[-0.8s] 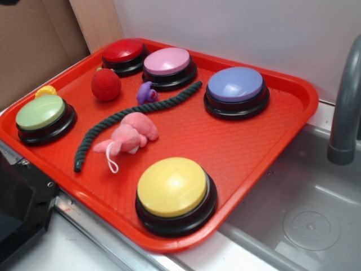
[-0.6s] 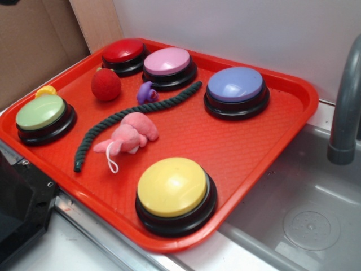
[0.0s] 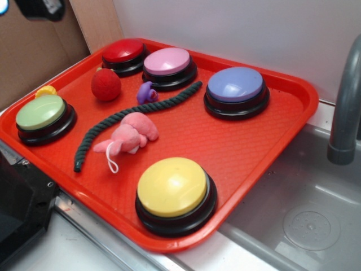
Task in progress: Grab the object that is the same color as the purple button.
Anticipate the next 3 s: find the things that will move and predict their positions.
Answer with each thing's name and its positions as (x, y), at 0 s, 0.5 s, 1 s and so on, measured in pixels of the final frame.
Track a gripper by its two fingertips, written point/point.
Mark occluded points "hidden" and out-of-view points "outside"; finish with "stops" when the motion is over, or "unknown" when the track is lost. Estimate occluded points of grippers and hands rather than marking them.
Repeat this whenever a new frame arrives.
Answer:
small purple toy duck: (147, 94) (147, 94) (147, 94) (147, 94) (144, 89) (128, 69) (103, 39)
robot's right gripper: (7, 15)/(51, 18) (55, 45)/(104, 31) (102, 81)/(143, 64) (133, 102)/(171, 90) (143, 104)/(170, 96) (127, 78)/(153, 74) (83, 23)/(109, 25)

